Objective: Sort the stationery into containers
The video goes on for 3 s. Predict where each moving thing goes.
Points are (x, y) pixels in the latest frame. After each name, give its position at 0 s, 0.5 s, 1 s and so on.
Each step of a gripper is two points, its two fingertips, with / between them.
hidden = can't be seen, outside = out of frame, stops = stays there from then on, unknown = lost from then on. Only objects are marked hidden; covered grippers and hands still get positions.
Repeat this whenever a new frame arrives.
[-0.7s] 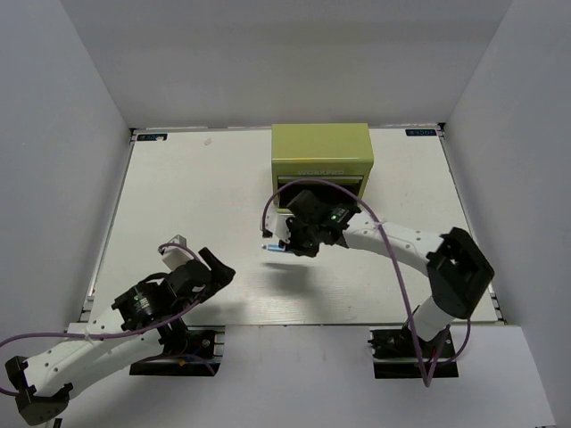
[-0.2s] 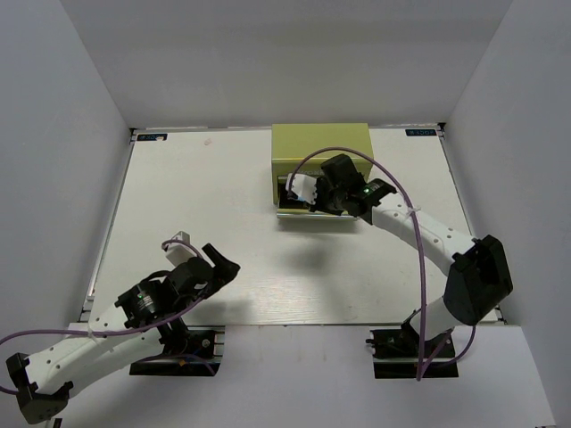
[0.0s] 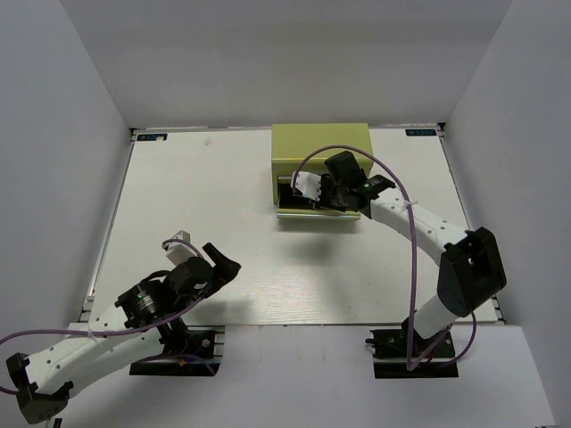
green toolbox drawer: (319, 199) (319, 199) (319, 199) (319, 192) (319, 185) stops
robot's left gripper: (217, 279)/(238, 265) (217, 278)/(239, 264) (219, 277)/(241, 263) (220, 276)/(242, 263) (221, 276)/(242, 263) (221, 276)/(242, 263) (237, 260)/(260, 254)
robot's right gripper: (329, 201)/(329, 196) (324, 192)/(324, 192) (318, 234)/(318, 234) (320, 218)/(320, 218) (321, 194)/(321, 194) (320, 196)/(320, 195) (312, 209)/(325, 181)

